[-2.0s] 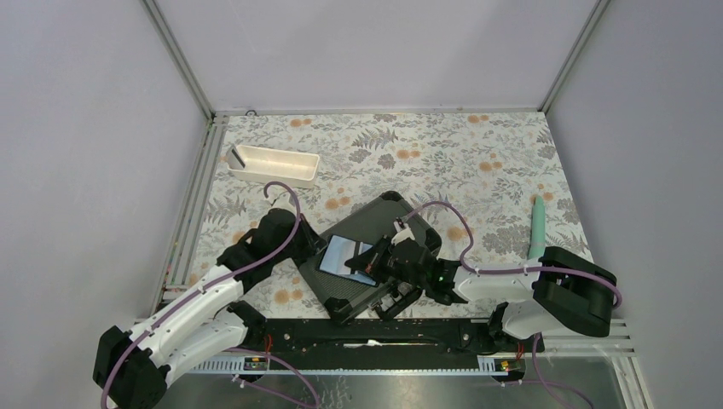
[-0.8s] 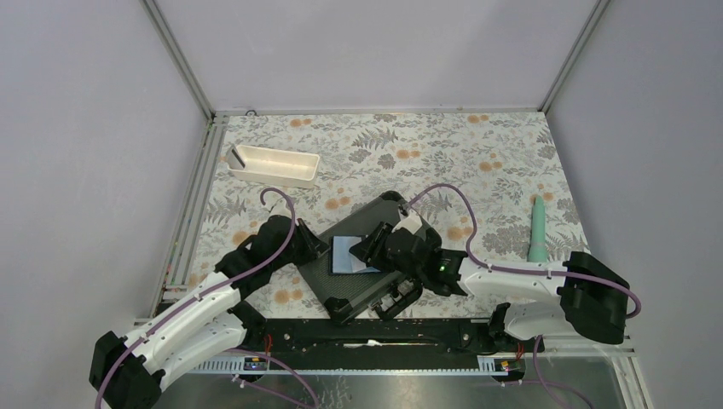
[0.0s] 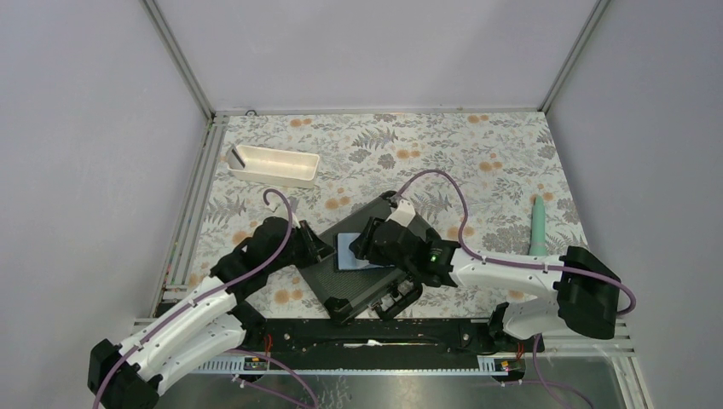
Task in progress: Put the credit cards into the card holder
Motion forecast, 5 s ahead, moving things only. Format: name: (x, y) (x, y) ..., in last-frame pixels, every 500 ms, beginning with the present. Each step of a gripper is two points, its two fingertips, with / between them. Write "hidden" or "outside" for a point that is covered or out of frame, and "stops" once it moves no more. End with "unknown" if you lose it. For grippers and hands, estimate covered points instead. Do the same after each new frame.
robot's left gripper: (332, 250)/(334, 249) (335, 253)/(338, 252) (338, 252)/(340, 251) (339, 253)/(341, 252) (339, 253)/(341, 252) (339, 253)/(341, 253) (345, 254)/(346, 253) (346, 252)/(348, 252) (345, 248)/(348, 247) (340, 234)/(346, 232) (339, 231)/(345, 230)
robot's right gripper: (352, 245)/(365, 248) (349, 244)/(367, 245) (353, 246)/(374, 243) (355, 247)/(376, 243) (357, 244)/(379, 240) (366, 242)/(388, 238) (368, 244)/(383, 242) (365, 242)/(384, 242) (379, 252)/(396, 249) (373, 260)/(386, 259) (370, 265)/(382, 265)

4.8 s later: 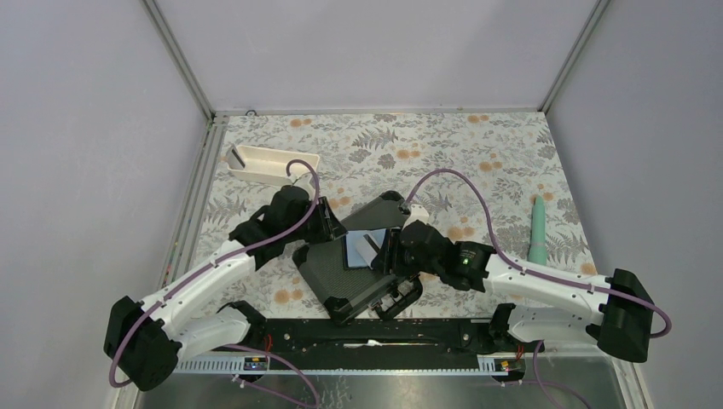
robot's left gripper: (340, 231)/(346, 230) (340, 230)/(346, 229) (342, 235)/(347, 234) (343, 239)/(347, 237) (340, 240)/(347, 238) (344, 244)/(351, 242) (347, 247)/(353, 246) (350, 247)/(355, 245) (356, 244)/(357, 243) (353, 238)/(354, 238) (351, 239)/(352, 239)
robot's right gripper: (372, 263)/(385, 263) (366, 265)/(376, 265) (366, 261)/(371, 261) (363, 258)/(366, 258) (376, 233)/(385, 233) (379, 246)/(386, 247) (374, 248)/(379, 249) (372, 248)/(377, 249) (372, 248)/(380, 250) (378, 239)/(387, 240) (370, 244)/(374, 243)

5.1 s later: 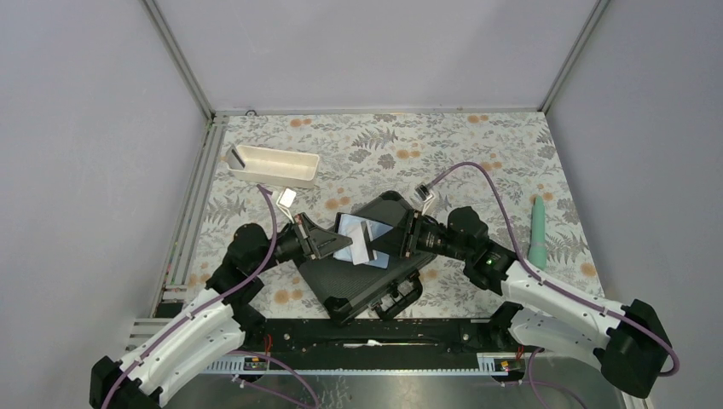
black card holder with blue sleeves: (364, 241) (365, 240) (366, 240) (365, 238) (364, 235) (363, 230) (363, 228) (359, 228) (356, 228) (357, 230) (358, 239)
white card with black stripe: (361, 243) (361, 242) (361, 240) (361, 238) (359, 235) (353, 236) (348, 237) (350, 241) (351, 245) stops
robot's right gripper: (369, 244)/(373, 244) (363, 245)/(363, 245) (365, 243)/(365, 243) (369, 241)/(369, 241) (365, 238)/(365, 238) (355, 233)/(355, 233) (359, 226)/(363, 227) (355, 221)/(361, 221) (347, 225)/(354, 224) (345, 233)/(351, 231) (371, 229)/(387, 229)

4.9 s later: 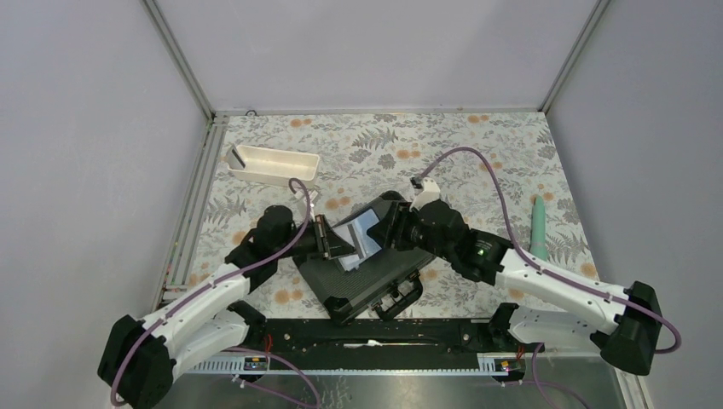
robot's left gripper: (355, 249)/(356, 249) (348, 251)/(353, 250) (328, 242)/(345, 241) (260, 189)/(292, 180) (218, 158)/(250, 153) (208, 148)/(225, 144) (219, 159)/(228, 156) (218, 154)/(226, 151) (222, 153)/(226, 152) stops
robot's right gripper: (368, 231)/(382, 230) (387, 224)/(405, 225) (392, 225)/(412, 225) (398, 226)/(422, 224) (395, 235)/(417, 231) (387, 239)/(410, 235) (384, 242)/(407, 239) (384, 244)/(406, 241) stops

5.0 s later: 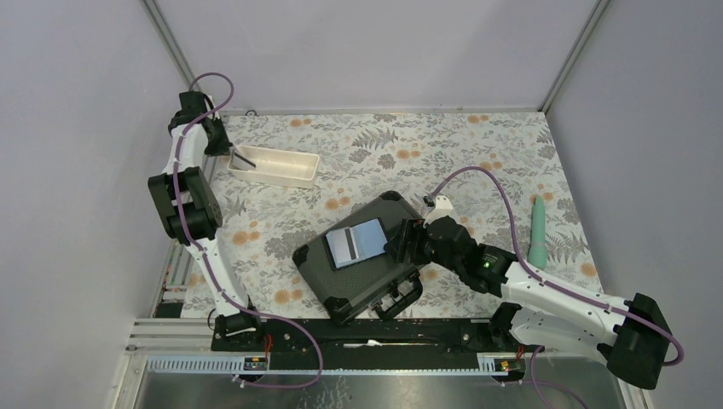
white printed credit card: (235, 153) (233, 153) (215, 123) (274, 150) (341, 207) (364, 239) (369, 245) (368, 243) (363, 242) (356, 243) (349, 241)
robot's left gripper: (227, 153)/(227, 153) (225, 153)/(225, 153) (203, 125)/(203, 125) (255, 131)/(255, 131) (334, 201)/(334, 201) (352, 227)/(352, 227) (354, 227)/(357, 232) (365, 242)/(366, 243) (362, 239)/(363, 239) (355, 244)/(355, 244) (345, 241)/(346, 240)
robot's right gripper: (385, 246)/(407, 245) (385, 246)/(406, 245) (385, 246)/(407, 245) (387, 234)/(409, 229) (382, 245)/(396, 231) (374, 247)/(383, 237) (372, 244)/(372, 244) (373, 240)/(373, 240) (387, 223)/(401, 220) (399, 227)/(414, 224) (398, 223)/(406, 222)

